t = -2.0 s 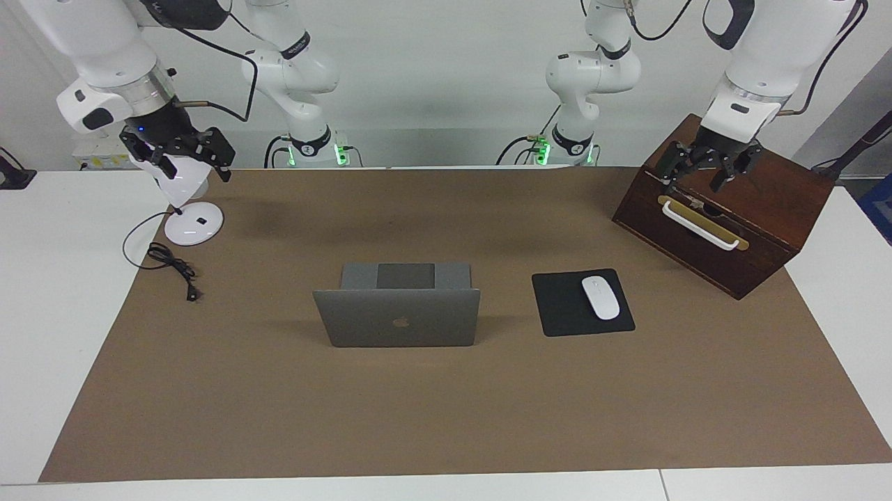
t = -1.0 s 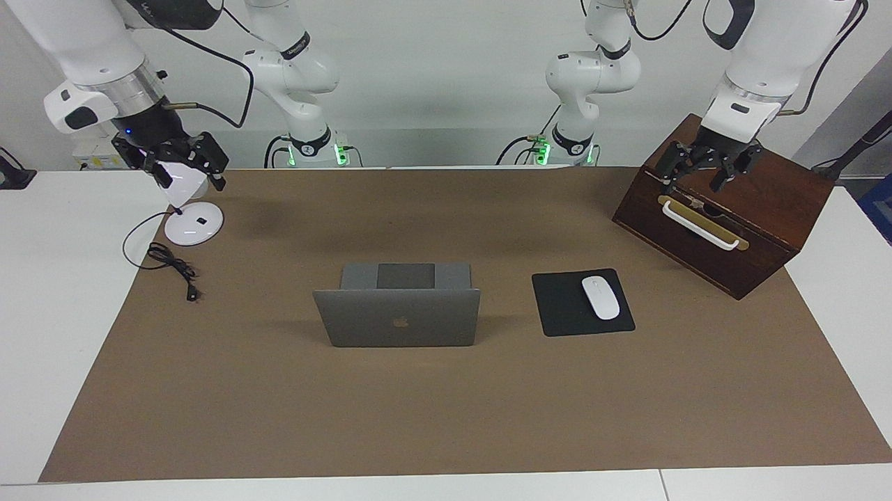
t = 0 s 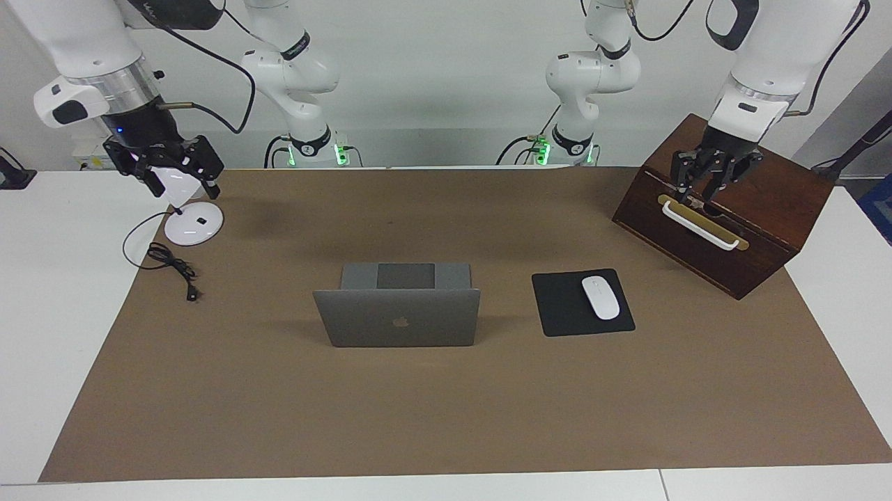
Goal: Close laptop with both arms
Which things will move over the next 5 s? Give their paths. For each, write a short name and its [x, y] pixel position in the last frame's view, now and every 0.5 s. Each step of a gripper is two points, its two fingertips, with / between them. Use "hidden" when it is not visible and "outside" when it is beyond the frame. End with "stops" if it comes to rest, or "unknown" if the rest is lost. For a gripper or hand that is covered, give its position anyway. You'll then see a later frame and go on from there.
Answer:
robot's left gripper: [680, 198]/[708, 196] [697, 206]/[698, 206] [695, 218]/[695, 218] [639, 224]/[639, 224] [578, 231]/[578, 231] [535, 232]/[535, 232] [497, 238]/[498, 238] [472, 251]/[473, 252] [471, 265]/[471, 265] [469, 275]/[470, 275] [462, 276]/[463, 276]
robot's right gripper: [162, 194]/[214, 197] [147, 216]/[201, 219] [180, 252]/[222, 252] [231, 289]/[231, 289] [297, 303]/[298, 303] [355, 310]/[355, 310] [380, 310]/[380, 310] [384, 308]/[385, 308] [386, 301]/[386, 301] stops

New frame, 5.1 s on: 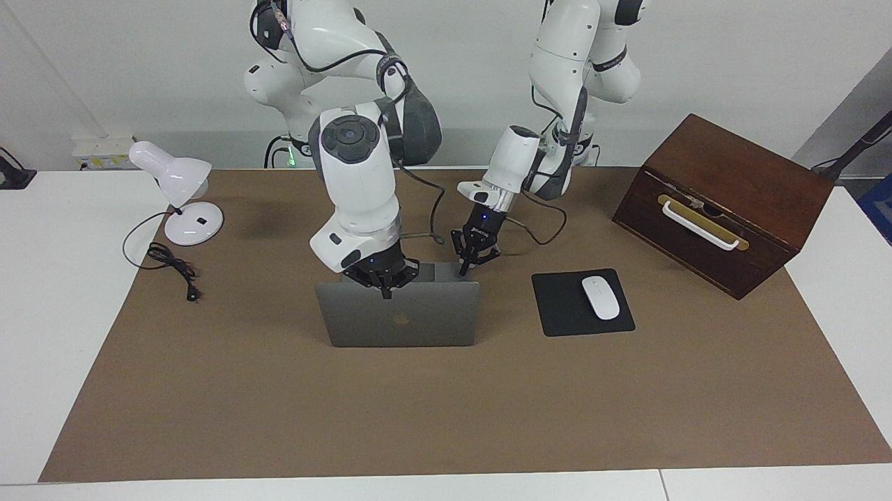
robot's right gripper: [387, 296]/[388, 296] [388, 295]/[389, 295] [391, 290]/[391, 290] [388, 283]/[388, 283] [390, 280]/[391, 281] [386, 279]/[387, 279] [386, 277]/[386, 277] stops

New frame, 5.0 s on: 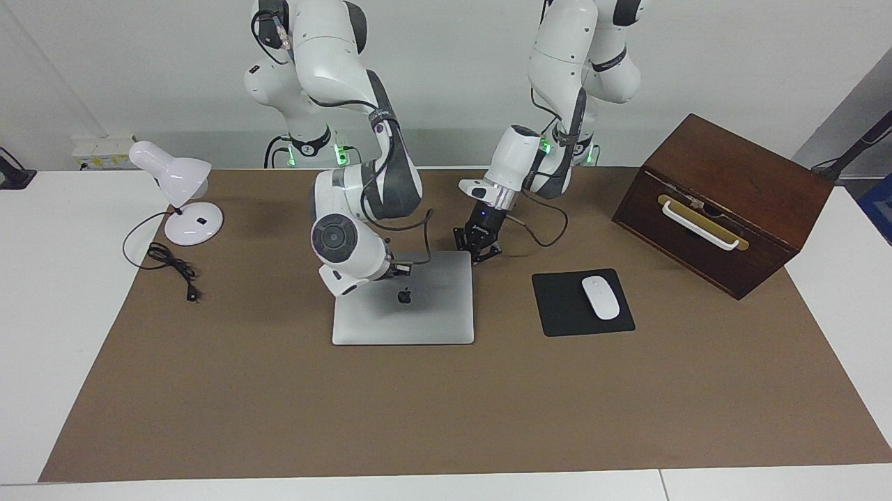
robot's left gripper: [463, 274]/[464, 274] [463, 274]/[464, 274] [463, 274]/[464, 274] [463, 274]/[464, 274] [464, 274]/[464, 274] [465, 272]/[465, 272] [486, 264]/[487, 264] [523, 230]/[524, 230] [554, 211]/[565, 215] [598, 197]/[640, 205] [640, 193]/[683, 198]
robot's right gripper: [390, 273]/[391, 273] [392, 271]/[392, 271] [392, 271]/[392, 271] [379, 272]/[380, 272] [338, 272]/[339, 272] [283, 264]/[283, 264] [222, 218]/[235, 218] [163, 169]/[218, 168] stops

